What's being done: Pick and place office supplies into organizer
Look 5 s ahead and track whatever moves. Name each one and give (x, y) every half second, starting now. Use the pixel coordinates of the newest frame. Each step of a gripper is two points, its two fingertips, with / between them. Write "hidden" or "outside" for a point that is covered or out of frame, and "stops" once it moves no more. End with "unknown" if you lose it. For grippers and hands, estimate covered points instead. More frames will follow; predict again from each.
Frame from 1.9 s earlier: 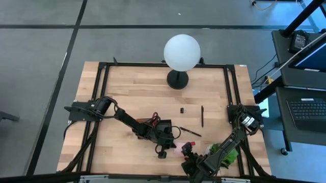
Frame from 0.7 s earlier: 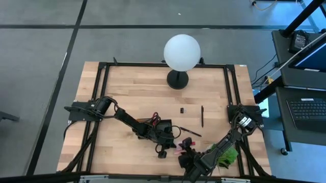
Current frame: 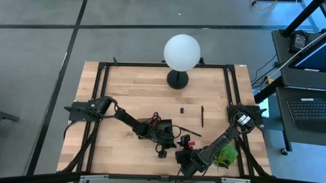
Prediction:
pink sticky note pad: (180, 148) (180, 147) (180, 144) (180, 143) (177, 138) (172, 132) (165, 126) stops
robot's left gripper: (175, 147)/(175, 147) (175, 147)/(175, 147) (175, 147)/(175, 147) (177, 147)/(177, 149) (175, 143)/(174, 147) (156, 130)/(155, 134) (144, 120)/(144, 124) (141, 115)/(141, 119) stops
robot's right gripper: (179, 150)/(178, 143) (181, 151)/(181, 148) (181, 150)/(181, 149) (181, 149)/(181, 149) (182, 146)/(182, 146) (172, 134)/(172, 133) (164, 128)/(164, 128) (165, 128)/(165, 128) (164, 129)/(164, 128) (164, 132)/(164, 128) (164, 134)/(164, 129)

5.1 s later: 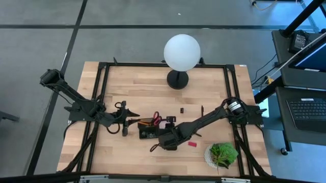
black binder clip: (182, 110) hidden hidden hidden hidden hidden hidden hidden hidden (166, 131) (155, 133)
robot's right gripper: (165, 134)/(165, 129) (175, 128)/(175, 123) (180, 111)/(181, 106) (186, 104)/(190, 102) (183, 107)/(187, 105) (182, 109)/(185, 107) (180, 111)/(183, 110) (181, 111)/(181, 111) (179, 117)/(179, 117) (169, 128)/(169, 128) (155, 137)/(155, 137)

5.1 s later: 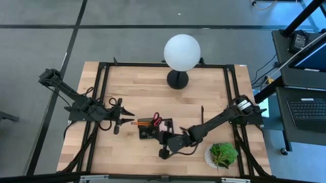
robot's right gripper: (152, 136)/(152, 136) (149, 133)/(149, 133) (150, 134)/(150, 134) (151, 134)/(151, 133) (151, 136)/(151, 133) (161, 140)/(162, 133) (181, 136)/(184, 130) (183, 131)/(185, 125) stops

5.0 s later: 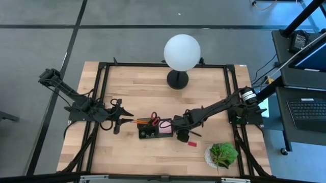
robot's right gripper: (182, 131)/(183, 125) (183, 131)/(184, 126) (183, 130)/(184, 128) (183, 130)/(183, 128) (186, 132)/(187, 129) (187, 132)/(187, 130) (184, 133)/(184, 131) (184, 133)/(184, 132) (184, 133)/(184, 132) (181, 135)/(181, 134) (183, 137)/(184, 134)

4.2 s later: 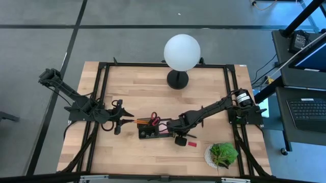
robot's right gripper: (181, 135)/(181, 134) (182, 135)/(182, 134) (184, 137)/(184, 135) (186, 137)/(186, 135) (187, 139)/(188, 136) (189, 139)/(190, 136) (188, 137)/(189, 136) (188, 136)/(188, 136) (186, 136)/(186, 136) (184, 138)/(184, 138) (184, 142)/(184, 141)

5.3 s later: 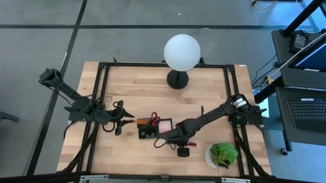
black pen: (185, 143) (166, 134) (148, 125) (143, 123) (141, 122) (141, 122) (141, 122) (142, 122) hidden hidden hidden
robot's right gripper: (180, 145)/(180, 145) (160, 145)/(160, 145) (140, 129)/(140, 128) (137, 125)/(137, 124) (139, 124)/(139, 123) (138, 124)/(138, 124) (142, 127)/(142, 126) (145, 127)/(145, 126) stops

